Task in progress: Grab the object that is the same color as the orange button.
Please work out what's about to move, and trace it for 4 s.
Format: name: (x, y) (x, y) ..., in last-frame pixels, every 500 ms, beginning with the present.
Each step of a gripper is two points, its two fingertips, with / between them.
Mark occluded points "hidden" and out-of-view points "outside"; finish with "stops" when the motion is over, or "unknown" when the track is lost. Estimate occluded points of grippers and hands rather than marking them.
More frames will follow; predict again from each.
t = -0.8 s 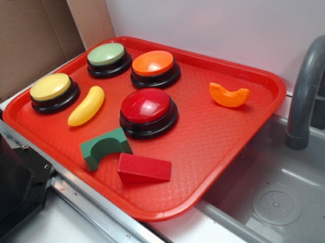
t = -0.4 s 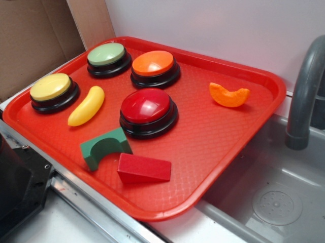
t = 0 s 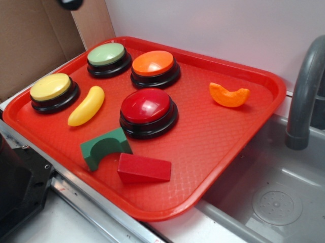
orange toy fruit slice: (230, 96) (230, 96) (230, 96) (230, 96) (231, 96) (233, 95) (236, 94) (203, 66) (145, 19)
robot's right gripper: outside/(100, 11) (196, 10)/(192, 28) (230, 50)/(222, 73) (234, 71)/(223, 94) (240, 86)/(222, 107) (246, 90)/(233, 105) (240, 92)/(232, 101) (200, 57)/(197, 68) (122, 13)/(126, 24)

